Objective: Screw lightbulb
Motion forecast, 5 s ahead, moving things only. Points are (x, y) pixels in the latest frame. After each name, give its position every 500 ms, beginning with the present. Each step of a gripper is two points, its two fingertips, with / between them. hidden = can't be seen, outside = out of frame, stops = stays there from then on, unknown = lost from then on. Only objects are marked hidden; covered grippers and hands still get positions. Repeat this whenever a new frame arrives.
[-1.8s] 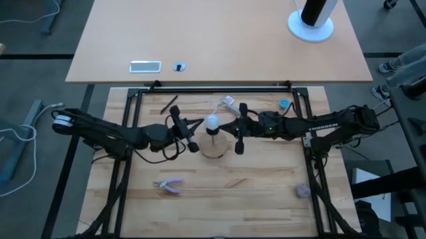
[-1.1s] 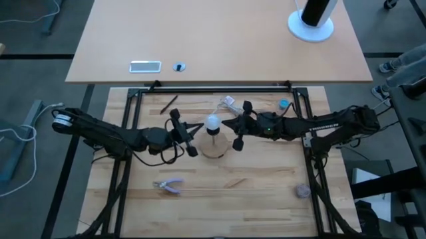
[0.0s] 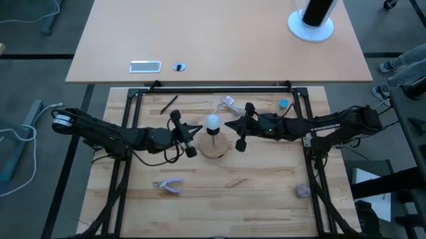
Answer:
robot's left gripper: (202, 126)/(202, 126) (205, 129)/(205, 129) (208, 129)/(208, 129) (208, 129)/(208, 129) (208, 128)/(208, 128) (208, 128)/(208, 128) (208, 128)/(208, 128) (208, 128)/(208, 128) (206, 128)/(206, 128) (205, 118)/(205, 118) (209, 119)/(209, 119)
robot's right gripper: (225, 124)/(225, 124) (220, 130)/(221, 124) (218, 131)/(222, 118) (214, 133)/(217, 120) (209, 131)/(212, 119) (209, 129)/(211, 119) (209, 127)/(211, 120) (209, 127)/(211, 120) (209, 130)/(212, 121) (217, 130)/(220, 120) (219, 125)/(222, 117)

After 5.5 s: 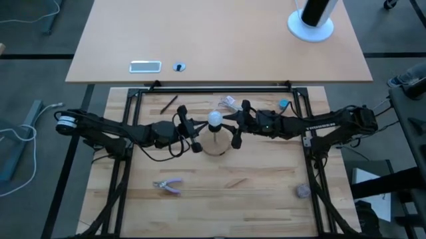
robot's right gripper: (220, 124)/(221, 118) (222, 124)/(223, 119) (214, 128)/(216, 118) (212, 125)/(214, 116) (211, 124)/(213, 117) (212, 125)/(213, 119) (217, 129)/(220, 120) (217, 126)/(219, 119) (218, 124)/(219, 119) (219, 128)/(219, 124) (214, 129)/(215, 119)

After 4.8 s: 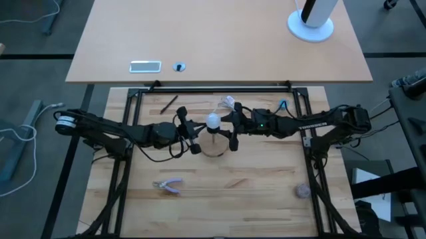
white light bulb: (213, 121) (214, 121) (214, 121) (213, 120) (213, 118) (233, 125) (249, 138) (257, 156) (257, 160) stops
robot's right gripper: (214, 129)/(216, 120) (214, 129)/(215, 119) (211, 129)/(213, 120) (211, 126)/(212, 121) (212, 124)/(214, 118) (231, 124)/(233, 119) (249, 143)/(251, 139) (260, 165)/(260, 160) stops

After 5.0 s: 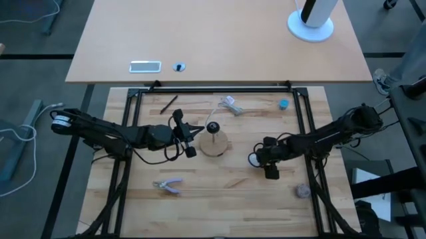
white light bulb: (256, 160) (255, 159) (259, 151) (261, 150) (260, 154) (259, 154) (260, 151) (260, 150) (259, 153) (259, 153) (261, 149)
robot's left gripper: (204, 128)/(204, 128) (204, 128)/(204, 128) (203, 130)/(203, 130) (187, 136)/(187, 136) (170, 129)/(170, 129) (166, 136)/(166, 136) (168, 131)/(168, 131) (158, 110)/(158, 110) (140, 100)/(140, 100) (133, 98)/(133, 98) (138, 100)/(138, 100)
robot's right gripper: (262, 168)/(261, 158) (262, 166)/(262, 156) (267, 167)/(266, 155) (243, 146)/(244, 134) (247, 134)/(249, 122) (261, 127)/(263, 117) (263, 129)/(265, 120) (262, 133)/(263, 124) (262, 132)/(263, 124) (261, 133)/(263, 124) (273, 137)/(273, 129)

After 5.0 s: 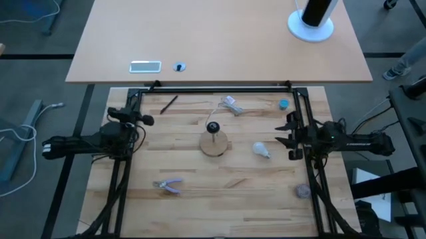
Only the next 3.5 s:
robot's left gripper: (138, 100)/(138, 100) (144, 102)/(144, 102) (147, 104)/(147, 104) stops

